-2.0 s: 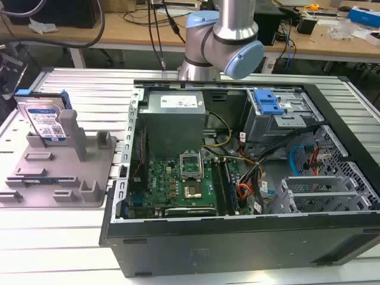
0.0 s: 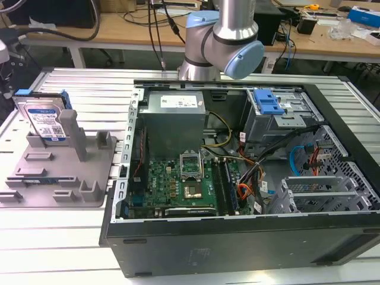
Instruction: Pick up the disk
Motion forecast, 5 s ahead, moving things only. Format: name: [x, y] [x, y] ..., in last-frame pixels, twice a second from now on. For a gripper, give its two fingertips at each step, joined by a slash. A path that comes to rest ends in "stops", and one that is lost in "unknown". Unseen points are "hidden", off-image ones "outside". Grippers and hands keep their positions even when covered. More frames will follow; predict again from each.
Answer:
gripper: outside outside outside outside outside outside outside outside outside outside [2, 92]/outside

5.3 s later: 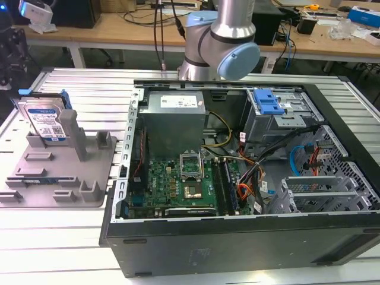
gripper: [10, 82]/outside [14, 75]/[3, 86] [10, 77]/outside [11, 77]/[0, 87] [11, 77]/[1, 88] [12, 79]/[1, 90] [13, 81]/[2, 92] [14, 84]/[4, 94] [16, 86]/[6, 97] [16, 87]/[7, 98] [18, 89]/[8, 100]

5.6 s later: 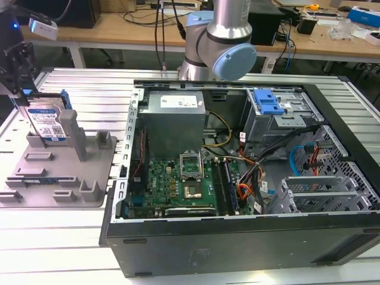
gripper: [19, 92]/[10, 103] [20, 93]/[11, 104] [21, 95]/[12, 106] [22, 96]/[13, 107] [22, 98]/[13, 109] [23, 98]/[14, 109] [23, 98]/[14, 109] [23, 99]/[14, 109] stops

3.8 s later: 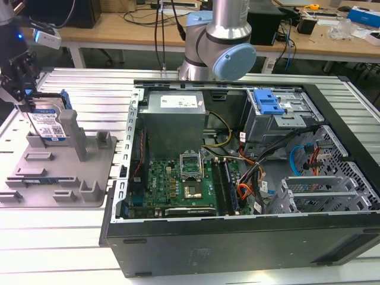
hard disk in blue caddy: [46, 118] [46, 116] [45, 114] [44, 112] [43, 110] [38, 100] [32, 88] [27, 75] [21, 62] [17, 51] [13, 41]
gripper: [23, 99]/[14, 110] [22, 100]/[15, 109] [22, 101]/[16, 109] [22, 101]/[16, 108] [17, 92]/[10, 100] [10, 80]/[2, 88] outside outside outside outside outside

